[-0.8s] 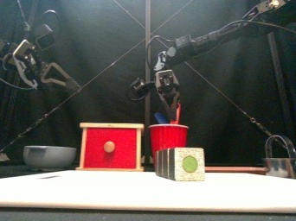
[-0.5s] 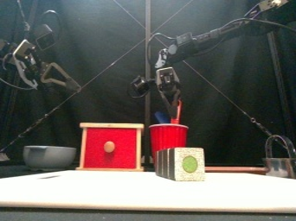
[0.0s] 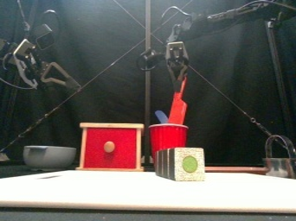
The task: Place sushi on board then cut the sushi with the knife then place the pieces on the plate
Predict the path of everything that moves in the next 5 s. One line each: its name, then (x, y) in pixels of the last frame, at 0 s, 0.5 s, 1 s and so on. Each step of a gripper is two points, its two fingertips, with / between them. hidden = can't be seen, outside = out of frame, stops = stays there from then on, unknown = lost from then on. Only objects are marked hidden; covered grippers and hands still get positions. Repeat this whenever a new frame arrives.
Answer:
red plastic knife: (177, 111) (191, 88) (187, 77) (182, 79) (176, 86) (173, 96) (173, 109) (172, 119) (171, 118) (171, 118) (170, 120)
left gripper: (80, 88)/(78, 90) (83, 81)/(80, 83) (85, 72)/(83, 75) (89, 56)/(87, 60) (96, 58)/(97, 71) (111, 79)/(114, 97) (129, 106)/(129, 120) (134, 114)/(130, 125) (135, 122)/(133, 128) (137, 131)/(136, 131) (138, 136)/(137, 132)
right gripper: (177, 92)/(179, 91) (195, 66)/(197, 65) (202, 55)/(205, 55) (206, 58)/(208, 60) (205, 69)/(207, 71) (203, 78)/(206, 80) (203, 90)/(206, 92) (203, 99)/(206, 100) (203, 99)/(205, 100) (202, 98)/(204, 99) (201, 102)/(203, 102)

